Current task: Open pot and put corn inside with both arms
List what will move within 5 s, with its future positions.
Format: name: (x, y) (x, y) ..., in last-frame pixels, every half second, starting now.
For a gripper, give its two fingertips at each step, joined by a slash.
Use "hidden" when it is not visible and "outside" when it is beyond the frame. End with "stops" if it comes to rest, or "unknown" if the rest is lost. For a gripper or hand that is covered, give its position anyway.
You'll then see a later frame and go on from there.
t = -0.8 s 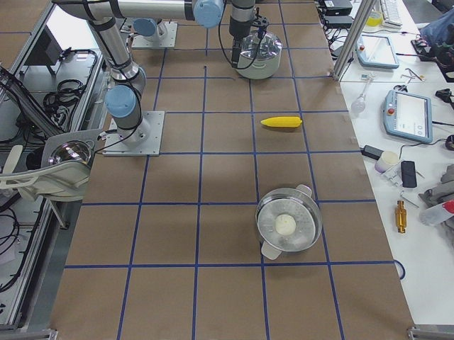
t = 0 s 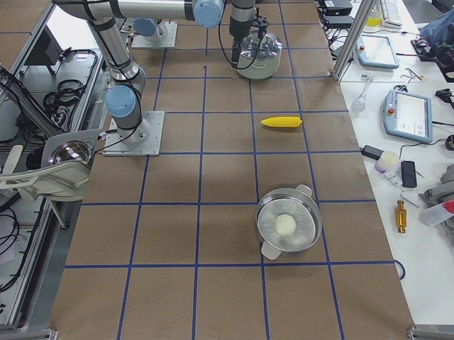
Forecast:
glass pot lid: (260, 45) (260, 45) (260, 45) (260, 45) (260, 45) (260, 45) (260, 45) (260, 45) (260, 40) (260, 28) (260, 15)
right gripper: (235, 68)/(236, 62) (235, 68)/(236, 62) (235, 68)/(236, 62) (235, 68)/(236, 62) (235, 68)/(236, 63) (235, 69)/(236, 63) (245, 79)/(247, 73) (261, 94)/(262, 88) (273, 106)/(273, 100) (277, 113)/(278, 107) (282, 121)/(282, 114)
left gripper: outside outside outside outside outside (265, 23)/(265, 18) (264, 28)/(264, 23) (263, 35)/(263, 30) (262, 35)/(262, 30) (261, 23)/(261, 19) (261, 11)/(261, 8)

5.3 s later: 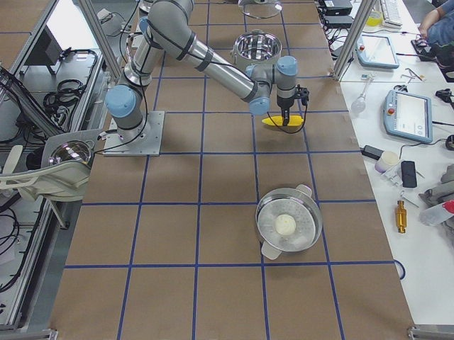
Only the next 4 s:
yellow corn cob: (283, 121) (275, 93) (267, 65) (261, 43) (259, 51) (258, 55) stops
glass pot lid: (260, 7) (255, 13) (250, 19) (245, 23) (245, 23) (245, 23) (245, 23) (249, 24) (254, 25)
right gripper: (285, 125)/(285, 119) (278, 97)/(278, 91) (271, 68)/(270, 63) (265, 45)/(264, 40) (264, 45)/(262, 39) (265, 48)/(263, 42) (267, 55)/(267, 49) (259, 60)/(259, 54) (249, 64)/(249, 58)
left gripper: (260, 3)/(260, 0) (255, 9)/(255, 6) (250, 14)/(250, 11) (245, 19)/(245, 16) (245, 19)/(245, 16) (245, 19)/(245, 16) (245, 19)/(245, 16) (250, 20)/(250, 16) (255, 20)/(255, 17)

